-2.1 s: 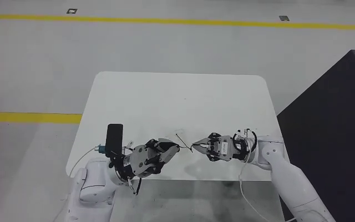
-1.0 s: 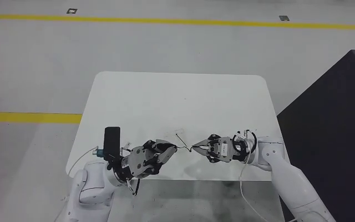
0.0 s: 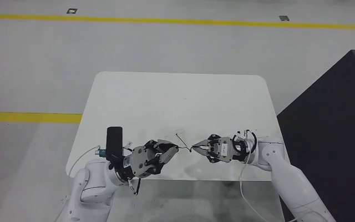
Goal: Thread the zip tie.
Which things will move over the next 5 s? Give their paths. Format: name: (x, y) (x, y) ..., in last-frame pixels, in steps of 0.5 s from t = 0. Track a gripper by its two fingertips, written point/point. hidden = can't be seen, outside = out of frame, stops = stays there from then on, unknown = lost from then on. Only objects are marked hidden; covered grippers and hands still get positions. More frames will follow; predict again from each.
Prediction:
robot's left gripper: (179, 147)/(179, 147) (179, 147)/(179, 147) (182, 152)/(182, 152) (180, 150)/(180, 150) (186, 156)/(186, 156) (186, 157)/(186, 158) (175, 132)/(184, 177) (165, 124)/(176, 178) (172, 142)/(187, 178) (179, 143)/(197, 177) (192, 142)/(203, 161)
robot's right gripper: (191, 146)/(191, 146) (191, 146)/(191, 146) (191, 146)/(191, 146) (191, 145)/(191, 145) (193, 138)/(193, 139) (189, 144)/(189, 144) (191, 141)/(191, 142) stops

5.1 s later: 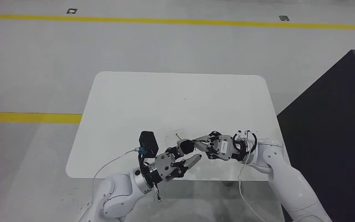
black zip tie: (192, 144) (192, 144) (192, 144) (192, 143) (192, 142) (192, 141) (193, 138) (197, 133) (204, 127) (196, 114) (176, 134)
robot's left gripper: (193, 142)/(202, 157) (195, 145)/(199, 151) (195, 146)/(195, 146) (195, 151)/(195, 152) (190, 148)/(191, 148) (192, 149)/(192, 149) (191, 149)/(192, 151) (154, 128)/(175, 154) (150, 125)/(173, 152) (140, 119)/(165, 146) (140, 120)/(166, 146)
robot's right gripper: (191, 141)/(191, 141) (191, 141)/(191, 141) (191, 141)/(191, 141) (190, 140)/(190, 141) (195, 132)/(195, 132) (194, 133)/(194, 133) (192, 136)/(192, 136) (203, 125)/(202, 126) (204, 123)/(204, 124) (199, 113)/(199, 113) (180, 132)/(180, 132)

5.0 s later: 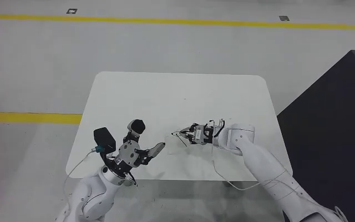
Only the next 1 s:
black zip tie: (176, 134) (175, 138) (174, 142)
robot's right gripper: (180, 132)/(180, 132) (178, 126)/(176, 138) (213, 90)/(193, 123)

